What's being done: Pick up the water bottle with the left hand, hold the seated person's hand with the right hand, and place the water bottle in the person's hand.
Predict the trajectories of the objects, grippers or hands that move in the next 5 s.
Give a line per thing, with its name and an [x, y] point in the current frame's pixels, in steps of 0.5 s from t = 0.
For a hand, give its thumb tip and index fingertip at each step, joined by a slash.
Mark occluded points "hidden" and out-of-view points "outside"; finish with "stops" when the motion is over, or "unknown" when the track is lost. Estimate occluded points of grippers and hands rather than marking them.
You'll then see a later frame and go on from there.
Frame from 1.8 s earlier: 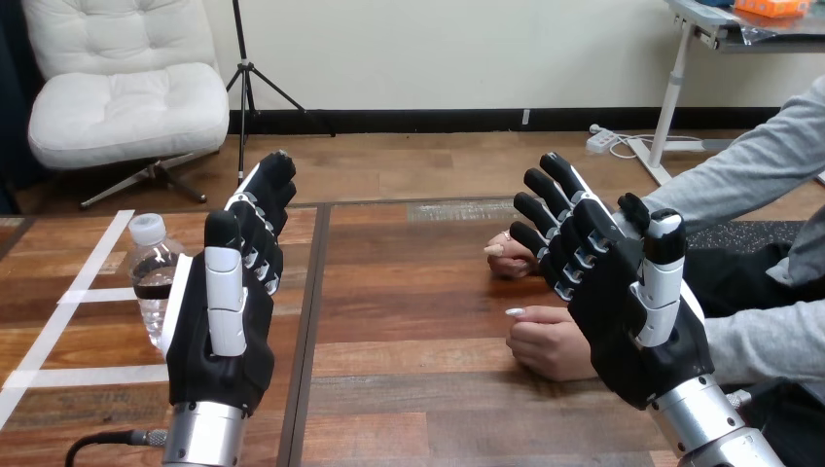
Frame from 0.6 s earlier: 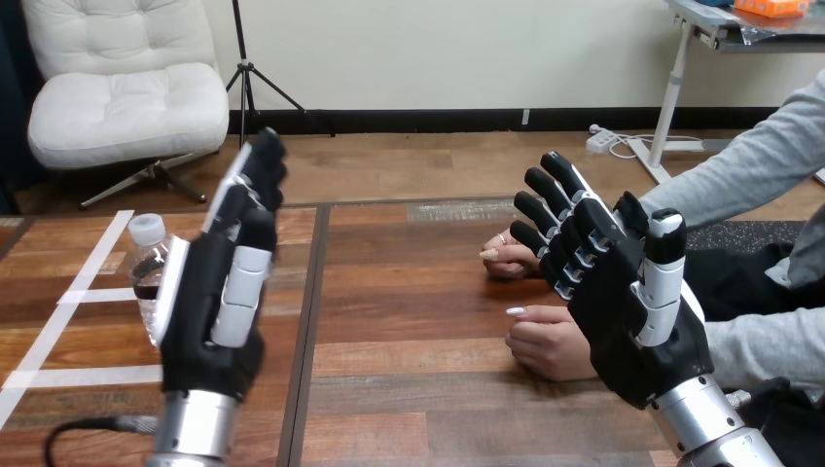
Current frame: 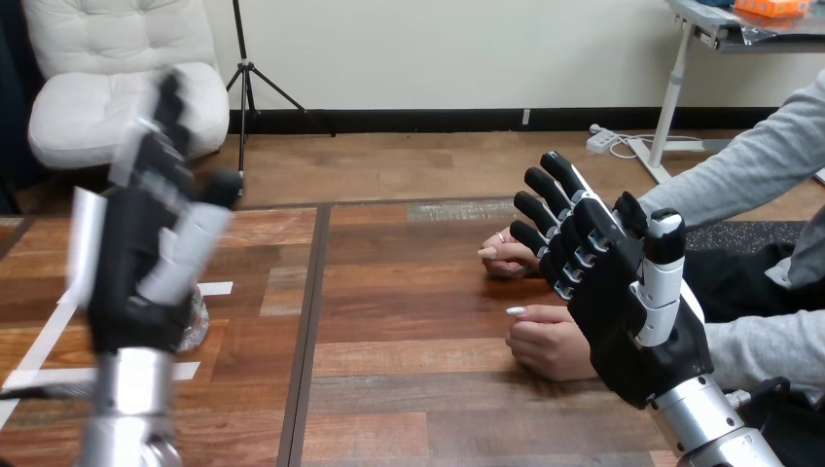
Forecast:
left robot hand: [228, 177]/[171, 72] [212, 155]/[89, 28] [210, 154]/[19, 4] [184, 164]/[1, 10] [191, 186]/[0, 45] [208, 222]/[41, 103] [222, 259]/[71, 152] [232, 268]/[93, 174] [241, 271]/[108, 186] [239, 271]/[105, 192] [237, 271]/[102, 198]

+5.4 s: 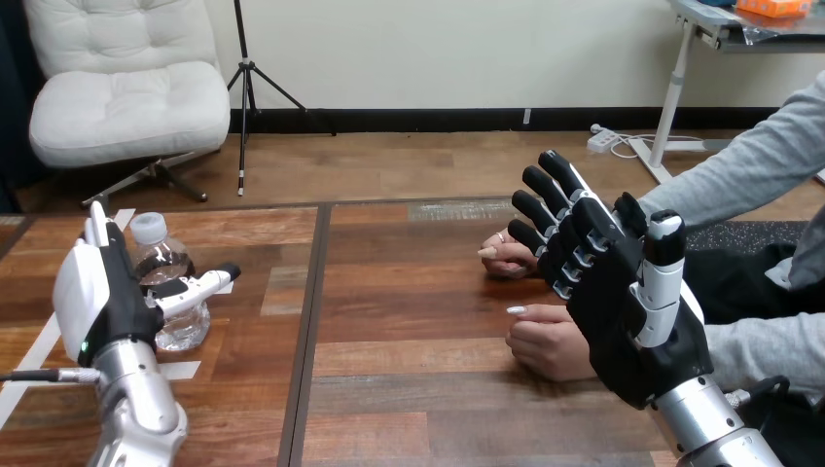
clear water bottle: [168, 286] [168, 286] [168, 286] [168, 286] [168, 286] [169, 285] [174, 283] [179, 281] [182, 279] stops
left robot hand: [236, 270]/[98, 203] [228, 257]/[85, 192] [228, 254]/[85, 192] [230, 247]/[88, 202] [231, 233]/[96, 210] [234, 225]/[102, 212] [240, 225]/[106, 205] [246, 226]/[110, 199] [250, 228]/[114, 196] [253, 231]/[118, 195] [248, 236]/[114, 200]
right robot hand: [666, 217]/[545, 155] [666, 223]/[547, 163] [666, 228]/[548, 168] [666, 228]/[548, 168] [667, 228]/[548, 167] [668, 229]/[548, 167] [670, 230]/[549, 168] [672, 232]/[550, 169] [674, 235]/[551, 171] [675, 239]/[551, 173] [678, 242]/[552, 173]

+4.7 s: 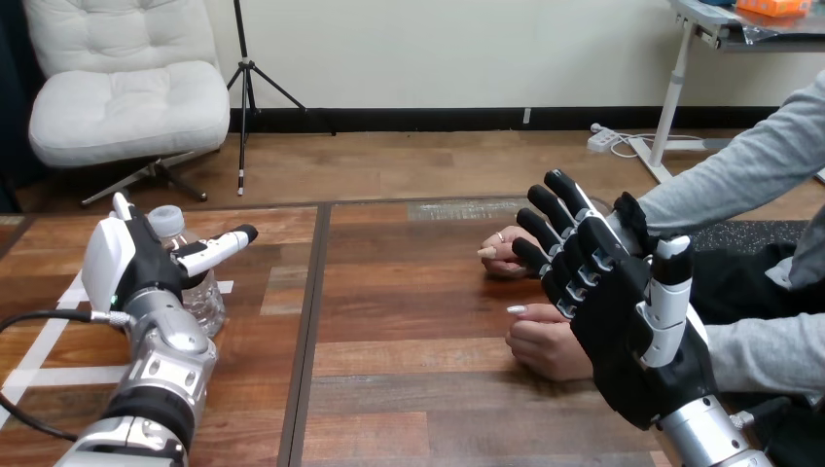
left robot hand: [254, 232]/[120, 195] [244, 239]/[110, 204] [233, 246]/[99, 213] [232, 245]/[97, 214] [233, 243]/[99, 214] [237, 246]/[112, 215] [242, 249]/[125, 215] [245, 252]/[137, 216] [249, 253]/[148, 217] [253, 254]/[160, 218] [252, 254]/[160, 219]
right robot hand: [675, 241]/[552, 174] [680, 243]/[552, 173] [685, 244]/[553, 172] [690, 243]/[553, 165] [692, 243]/[552, 164] stops

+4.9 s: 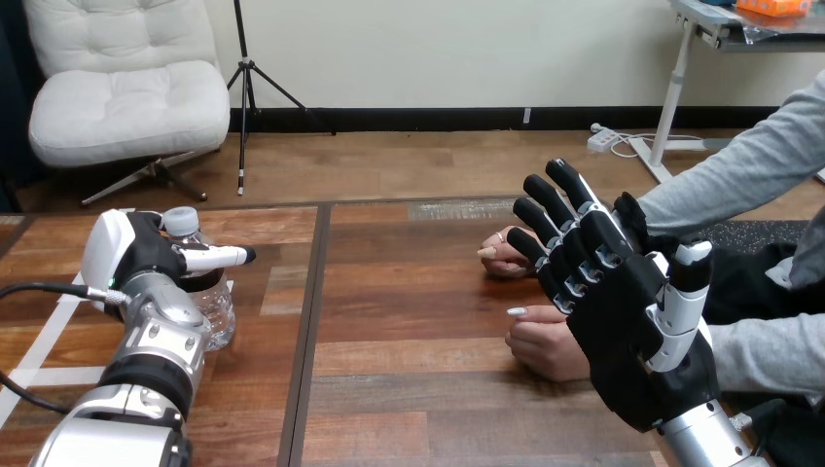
clear water bottle: [196, 283] [197, 285] [198, 281] [201, 262] [205, 239] [208, 227] [210, 231] [217, 242] [225, 238] [228, 227] [229, 222]
left robot hand: [253, 254]/[160, 218] [249, 253]/[161, 220] [247, 247]/[163, 217] [249, 229]/[168, 197] [253, 206]/[185, 175] [256, 195]/[209, 169] [258, 200]/[212, 173] [266, 208]/[219, 183] [275, 206]/[228, 181] [278, 196]/[232, 170] [278, 191]/[233, 165]
right robot hand: [696, 246]/[553, 164] [696, 246]/[553, 164] [697, 245]/[556, 163] [698, 244]/[564, 163] [680, 246]/[561, 167] [639, 252]/[543, 175] [599, 262]/[533, 187] [574, 279]/[534, 205] [546, 293]/[532, 212] [534, 297]/[530, 208] [533, 302]/[535, 213]

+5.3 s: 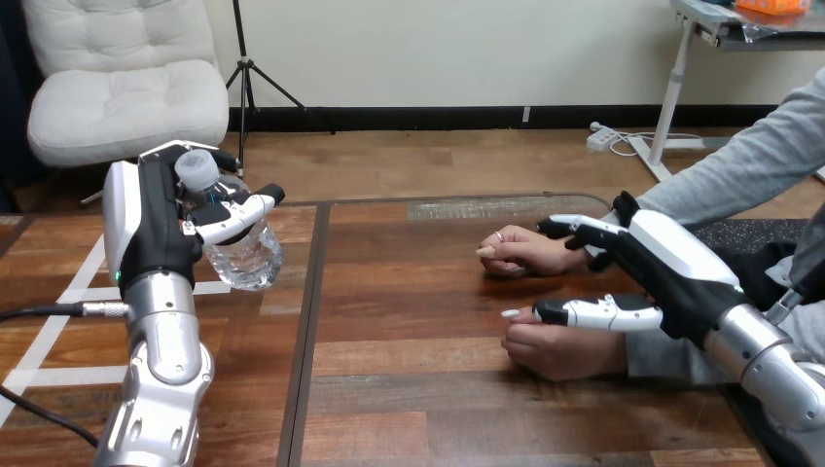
right robot hand: [535, 311]/[540, 226] [550, 323]/[556, 244] [561, 324]/[568, 247] [568, 326]/[577, 249] [567, 336]/[573, 261] [573, 347]/[577, 272] [585, 352]/[587, 271] [597, 373]/[594, 286] [607, 387]/[599, 296] [615, 390]/[603, 297] [623, 393]/[607, 298]

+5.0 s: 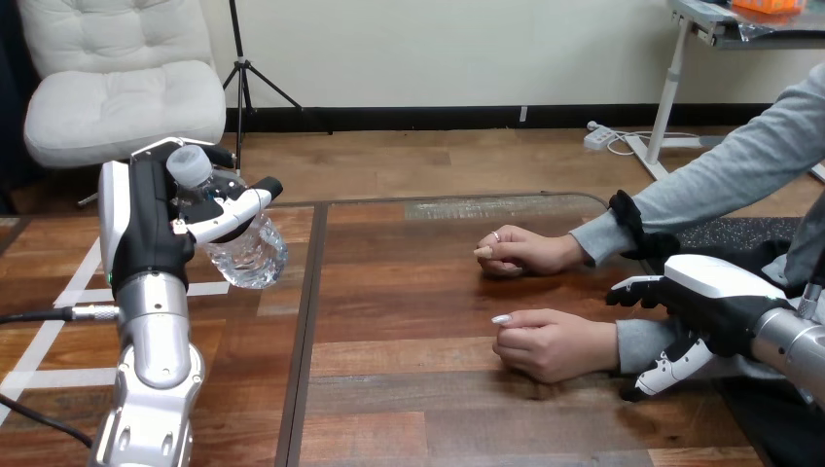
right robot hand: [623, 393]/[607, 298] [621, 391]/[608, 297] [616, 388]/[606, 298] [615, 391]/[602, 302] [606, 388]/[593, 303] [607, 383]/[588, 302] [606, 380]/[584, 300] [605, 378]/[586, 299] [602, 375]/[588, 298] [599, 373]/[588, 297] [594, 370]/[585, 294]
person's left hand (white thumbnail): [494, 320]/[504, 333] [491, 321]/[503, 334] [489, 324]/[501, 335] [486, 324]/[499, 337] [481, 326]/[495, 339] [471, 339]/[488, 350] [467, 344]/[484, 353] [467, 343]/[482, 352] [465, 341]/[481, 351] [464, 341]/[480, 350] [460, 332]/[477, 342]

